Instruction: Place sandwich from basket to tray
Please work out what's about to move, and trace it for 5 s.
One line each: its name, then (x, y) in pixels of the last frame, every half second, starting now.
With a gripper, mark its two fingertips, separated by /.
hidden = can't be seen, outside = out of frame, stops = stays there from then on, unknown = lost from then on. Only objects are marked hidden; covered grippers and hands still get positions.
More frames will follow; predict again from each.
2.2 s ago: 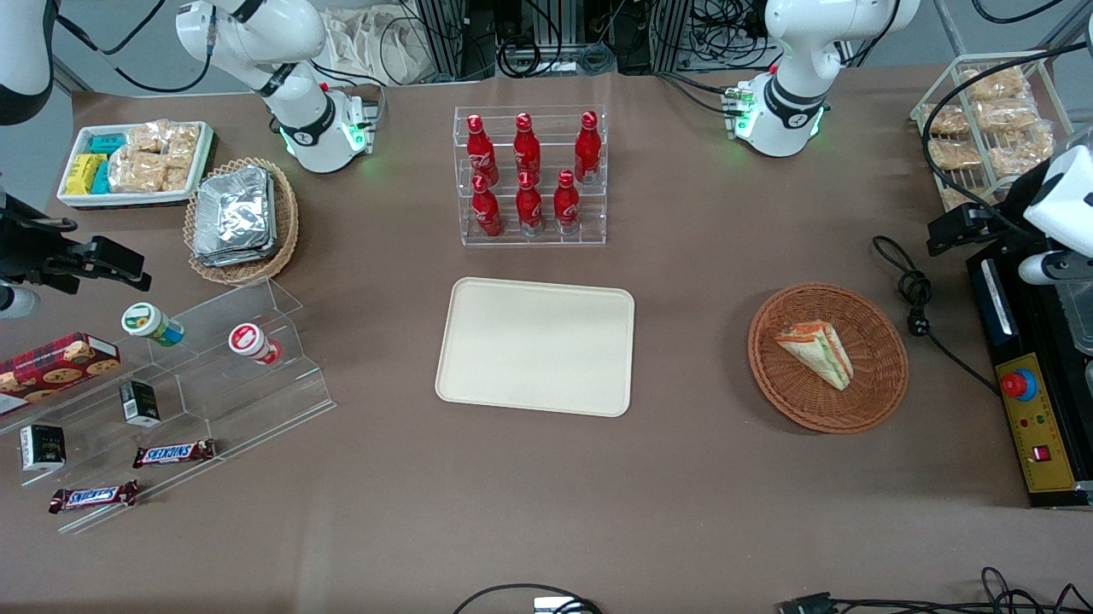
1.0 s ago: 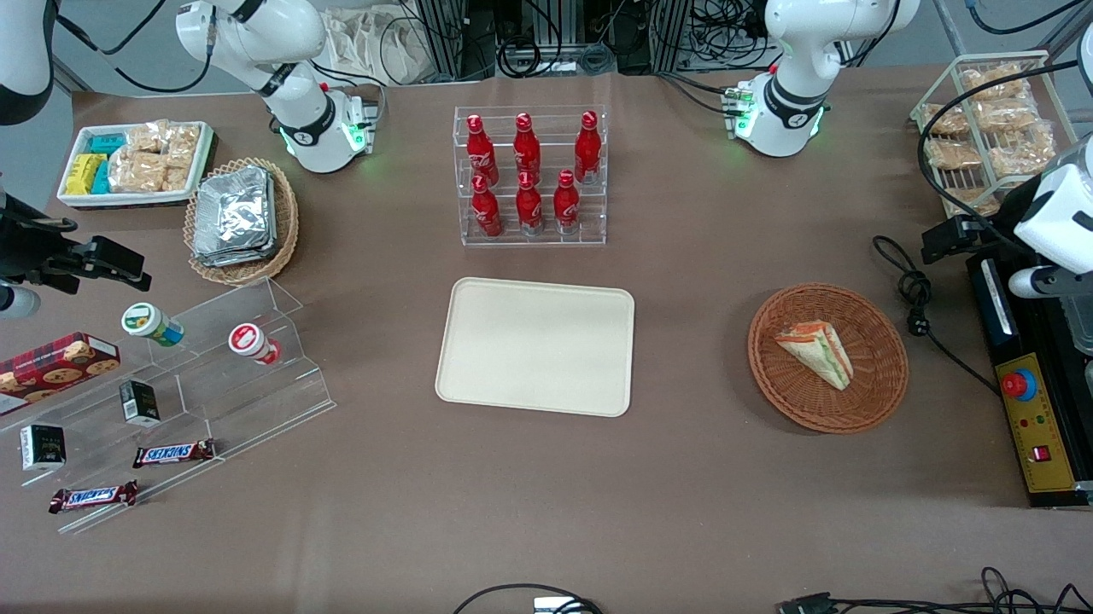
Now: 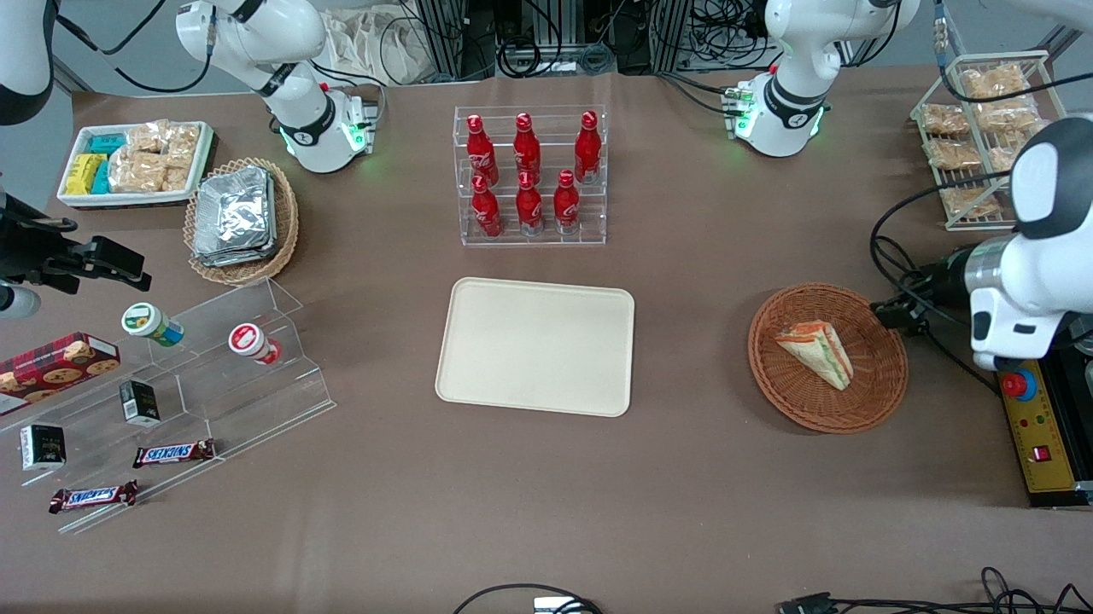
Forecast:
wrapped triangular sandwich: (816, 351) (816, 351) (816, 351) (816, 351) (816, 351) (818, 351) (818, 349) (804, 346) (742, 344) (668, 353) hidden
gripper: (877, 308)/(922, 271) (843, 333)/(881, 297) (824, 341)/(859, 308) (817, 358)/(849, 325) (809, 357)/(840, 324) (808, 353)/(830, 330) (829, 342)/(836, 335) (806, 334)/(813, 329) (741, 326)/(749, 324) (662, 333)/(670, 332) (617, 331)/(624, 331)

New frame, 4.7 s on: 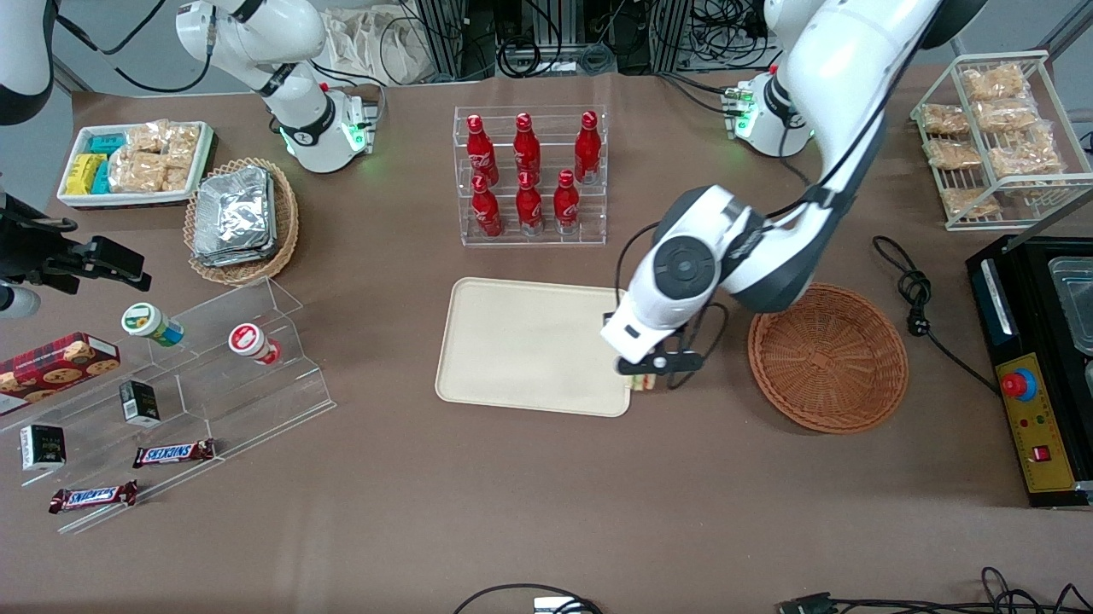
wrapped triangular sandwich: (640, 353) hidden hidden hidden (603, 348) stops
gripper: (632, 332)/(640, 331) (608, 331)/(615, 331) (604, 334)/(615, 335) (589, 340)/(631, 341) (627, 355)/(680, 350) (749, 306)/(816, 305) (843, 271)/(913, 270) (854, 267)/(922, 266) (855, 256)/(924, 253) (868, 256)/(937, 256) (870, 255)/(939, 255)

